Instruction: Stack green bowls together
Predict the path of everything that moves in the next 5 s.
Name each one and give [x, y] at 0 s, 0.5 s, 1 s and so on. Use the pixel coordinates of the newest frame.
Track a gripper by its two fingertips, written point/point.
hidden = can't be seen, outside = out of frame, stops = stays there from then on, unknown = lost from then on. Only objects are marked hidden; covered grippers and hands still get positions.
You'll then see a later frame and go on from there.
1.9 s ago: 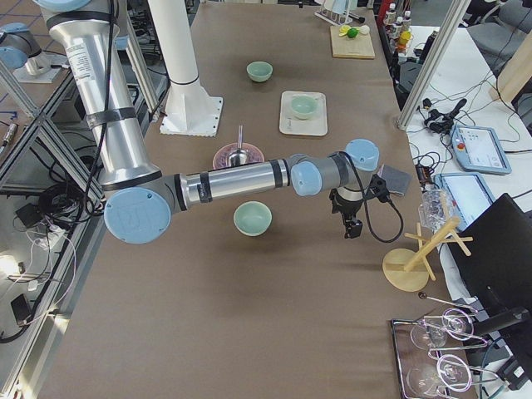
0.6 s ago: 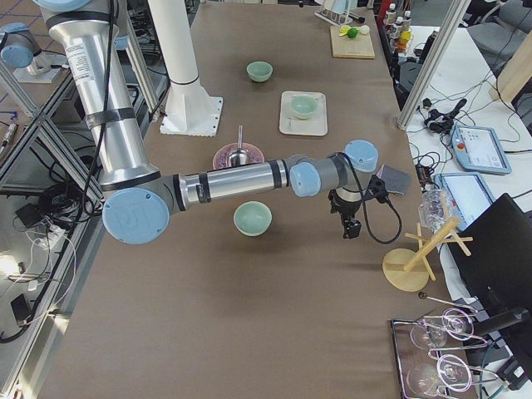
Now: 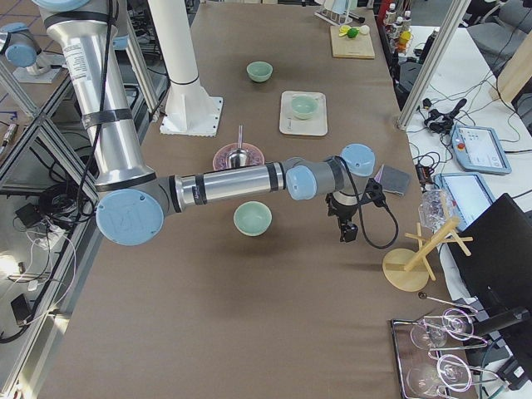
green bowl: [253, 219] [253, 219] [253, 219] [253, 219] [253, 219] [253, 218] [256, 216] [259, 212] [292, 170] [308, 132] [299, 107]
robot's left gripper: outside/[303, 4] outside/[304, 3] outside/[304, 6] [303, 10]/[303, 16] [300, 22]/[301, 28] [299, 25]/[301, 31] [300, 25]/[301, 31] [297, 30]/[298, 36] [282, 47]/[283, 55] [265, 56]/[265, 63] [261, 61]/[260, 66]
robot's right gripper: [331, 216]/[343, 239] [329, 218]/[341, 241] [329, 211]/[338, 235] [301, 203]/[307, 226] [268, 209]/[273, 230] [258, 222]/[265, 239] [257, 230]/[262, 241] [271, 220]/[271, 221] [310, 178]/[310, 179] [317, 145]/[317, 146] [302, 121]/[302, 122]

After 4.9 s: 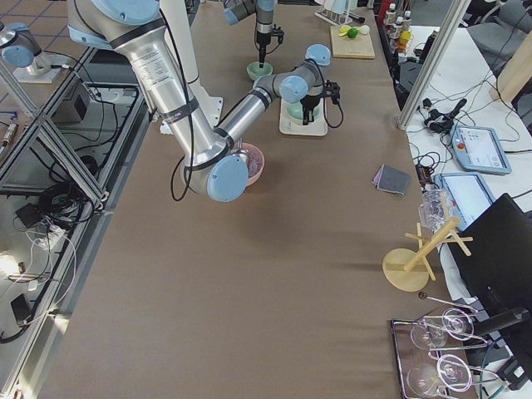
green bowl: [259, 72] [259, 72] [259, 72] [259, 73] [261, 73] [264, 72] [267, 72] [282, 78] [298, 84] [306, 90] [304, 97]
robot's left gripper: [261, 59]/[260, 66] [260, 61]/[260, 65] [261, 59]/[260, 65] [259, 63]/[259, 64] [259, 63]/[259, 63] [259, 63]/[259, 63] [262, 63]/[262, 64] [281, 64]/[281, 64] [295, 74]/[295, 74] [302, 80]/[303, 80] [305, 81]/[306, 84]
robot's right gripper: [306, 126]/[306, 126] [295, 114]/[295, 115] [292, 116]/[292, 116] [297, 113]/[297, 114] [302, 110]/[302, 110] [309, 111]/[309, 114] [312, 106]/[312, 121] [317, 116]/[317, 135] [321, 149]/[324, 169] [319, 174]/[324, 196] [319, 179]/[324, 201]

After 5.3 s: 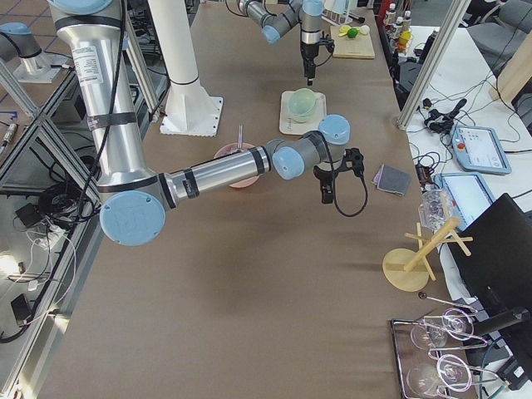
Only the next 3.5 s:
robot's left gripper: [305, 79]/[308, 85] [312, 67]/[315, 76] [318, 31]/[315, 41] outside/[309, 5] outside outside stops
robot's right gripper: [319, 179]/[324, 201] [321, 187]/[327, 210] [324, 216]/[334, 242] [317, 250]/[327, 279] [311, 257]/[321, 288] [316, 253]/[327, 282] stops

